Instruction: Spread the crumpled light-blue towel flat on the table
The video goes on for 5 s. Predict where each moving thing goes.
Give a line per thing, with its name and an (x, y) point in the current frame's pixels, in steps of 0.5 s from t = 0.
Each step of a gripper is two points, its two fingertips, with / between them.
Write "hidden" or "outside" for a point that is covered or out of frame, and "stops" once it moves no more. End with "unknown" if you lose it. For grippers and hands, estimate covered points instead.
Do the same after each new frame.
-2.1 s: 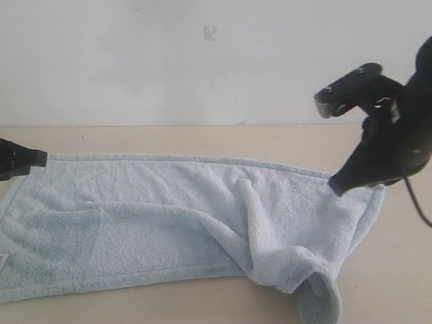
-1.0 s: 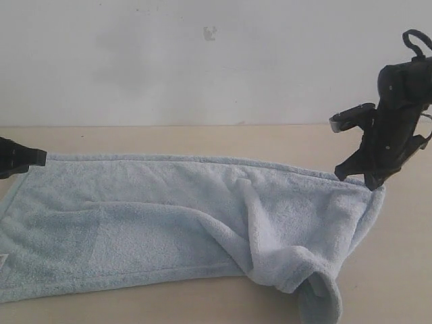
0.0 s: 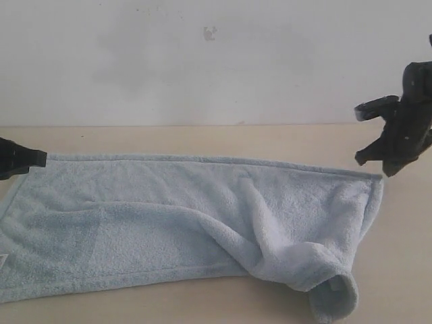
light-blue towel: (189, 224) (189, 224) (189, 224) (195, 224) (204, 223) (202, 223) (198, 223) (193, 223) (185, 223) (179, 223) (178, 223)
left gripper: (46, 160)/(44, 158) (47, 166)/(45, 163) (48, 165)/(46, 163) (48, 165)/(46, 162) (48, 169)/(46, 166) (48, 173)/(46, 169) (49, 171)/(48, 168) (50, 170)/(49, 166) stops
right gripper: (358, 161)/(388, 174) (380, 135)/(399, 160) (353, 151)/(367, 178) (340, 164)/(361, 181) (353, 138)/(376, 152) (354, 125)/(371, 146) (344, 146)/(357, 169) (333, 167)/(343, 191) (293, 186)/(302, 206) (263, 186)/(271, 199) (270, 175)/(275, 188)

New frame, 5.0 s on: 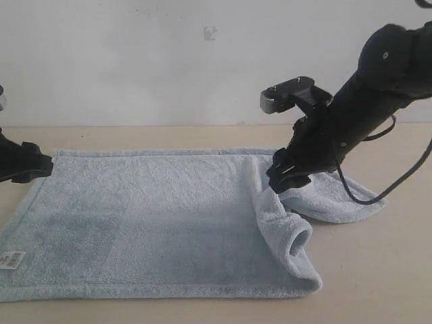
light-blue towel: (178, 223) (178, 223) (178, 223) (178, 223) (178, 223) (178, 223) (178, 223) (195, 228) (219, 236) (223, 238) (223, 238)
left gripper: (52, 168)/(51, 164) (54, 168)/(53, 163) (55, 168)/(53, 163) (55, 168)/(54, 163) (55, 168)/(54, 163) (55, 168)/(54, 163) (55, 168)/(54, 163) (56, 168)/(54, 162) (57, 168)/(55, 161) (59, 170)/(56, 162) (72, 181)/(69, 179)
right gripper: (270, 175)/(275, 188) (316, 203)/(330, 217) (236, 252)/(251, 257) (259, 259)/(285, 256) (258, 268)/(287, 263) (254, 269)/(284, 259) (261, 259)/(272, 256) (318, 258)/(331, 259) (374, 285)/(398, 291) (397, 209)/(427, 212) (375, 175)/(408, 191)

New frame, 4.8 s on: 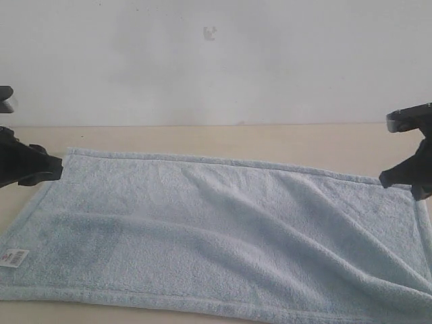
left gripper: (61, 173)/(61, 165) (89, 192)/(82, 199) (89, 198)/(81, 205) (84, 190)/(78, 193) (79, 182)/(75, 182) (83, 170)/(81, 168) (101, 154)/(98, 152) (106, 154)/(104, 152) (103, 162)/(101, 160) (93, 157)/(90, 155) (79, 142)/(76, 140)
right gripper: (383, 181)/(417, 196) (365, 166)/(394, 182) (361, 177)/(389, 194) (361, 148)/(387, 167) (362, 119)/(384, 140) (356, 115)/(378, 135) (341, 149)/(365, 163) (332, 159)/(358, 172) (330, 156)/(356, 169) (335, 154)/(364, 169) (351, 147)/(387, 162)

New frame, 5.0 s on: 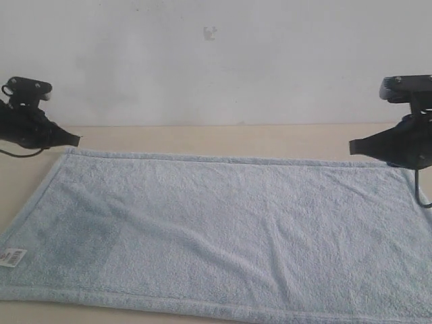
left gripper: (79, 142)/(76, 140) (80, 139)/(77, 137) (81, 136)/(78, 135) (82, 133)/(78, 132) (55, 92)/(52, 91) (29, 51)/(26, 49) (13, 27)/(11, 24) outside outside outside outside
right gripper: (351, 147)/(387, 162) (354, 153)/(387, 166) (357, 158)/(386, 170) (360, 163)/(385, 174) (353, 137)/(384, 147) (345, 111)/(382, 120) (341, 96)/(381, 104) outside outside outside outside

